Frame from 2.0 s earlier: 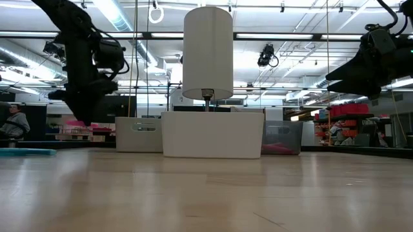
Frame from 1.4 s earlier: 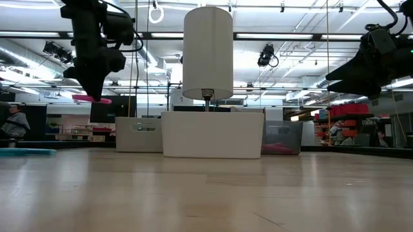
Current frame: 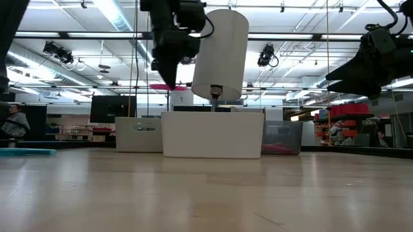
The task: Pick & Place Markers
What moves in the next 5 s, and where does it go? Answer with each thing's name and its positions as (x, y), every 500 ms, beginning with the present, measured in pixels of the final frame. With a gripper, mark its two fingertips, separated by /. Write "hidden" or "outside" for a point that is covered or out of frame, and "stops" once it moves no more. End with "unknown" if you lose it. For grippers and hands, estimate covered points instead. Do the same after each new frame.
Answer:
pink marker: (168, 87) (170, 90) (177, 92) (183, 93) hidden hidden hidden hidden hidden hidden hidden
table lamp with white shade: (218, 77) (213, 77) (211, 76) stops
robot's left gripper: (172, 89)/(173, 88) (175, 92)/(175, 91) (173, 88)/(173, 87) (187, 102)/(187, 101) (195, 122)/(195, 122) (194, 123)/(196, 121) (188, 98)/(191, 94) (178, 82)/(186, 74) (132, 97)/(139, 88) (86, 105)/(86, 95) (44, 123)/(35, 117)

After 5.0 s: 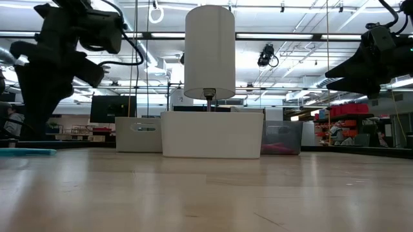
teal marker: (25, 152) (25, 152) (25, 152) (25, 152) (30, 150) (44, 131) (57, 92) (73, 60) (101, 56) (148, 64) (179, 72)
robot's left gripper: (44, 123)/(35, 117) (42, 136)/(34, 132) (37, 155)/(36, 154) (35, 157)/(33, 157) (36, 157)/(36, 157) (62, 138)/(62, 138) (74, 99)/(74, 98) (84, 55)/(84, 54) (108, 61)/(108, 60) (160, 63)/(160, 62) (195, 75)/(195, 75)

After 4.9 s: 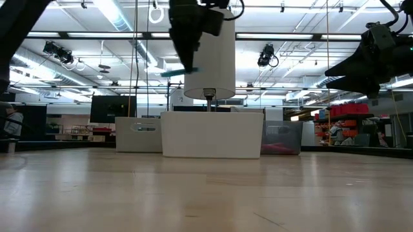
robot's left gripper: (188, 73)/(188, 72) (207, 97)/(207, 97) (218, 130)/(218, 130) (217, 145)/(217, 145) (217, 144)/(218, 145) (218, 144)/(220, 145) (213, 132)/(215, 133) (210, 93)/(212, 90) (190, 86)/(199, 81) (174, 77)/(191, 70) (96, 72)/(116, 65)

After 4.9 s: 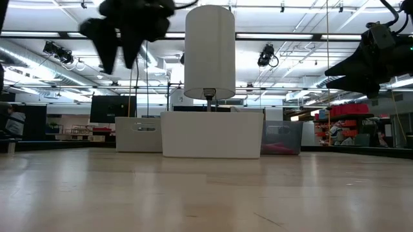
purple marker: hidden hidden hidden hidden hidden hidden hidden hidden hidden (1, 41) (16, 10)
robot's left gripper: (111, 75)/(131, 69) (4, 63)/(24, 57) outside outside outside outside outside outside outside outside (7, 9)/(6, 4)

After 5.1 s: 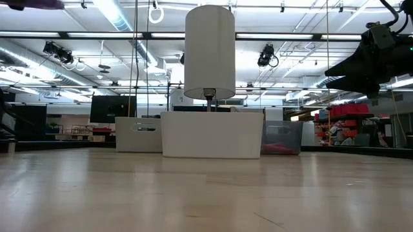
purple marker: (19, 2) (57, 20) (120, 33) (166, 47) (186, 73) (197, 97) hidden hidden hidden hidden hidden
robot's left gripper: (11, 5)/(9, 0) (55, 23)/(53, 19) (127, 40)/(127, 37) (169, 49)/(169, 47) (187, 74)/(187, 73) (196, 100)/(196, 99) (205, 125)/(205, 125) (207, 144)/(208, 144) (203, 147)/(203, 148) (204, 146)/(204, 148) (213, 120)/(216, 121)

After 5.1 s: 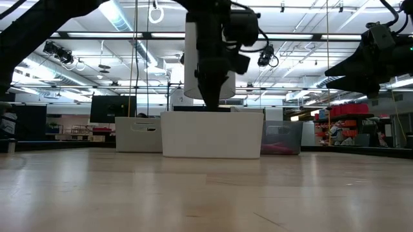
robot's left gripper: (212, 114)/(214, 114) (205, 70)/(207, 63) (171, 52)/(170, 39) (140, 28)/(134, 10) (108, 27)/(94, 6) (107, 47)/(92, 26) (113, 56)/(102, 38) (112, 63)/(100, 47) stops

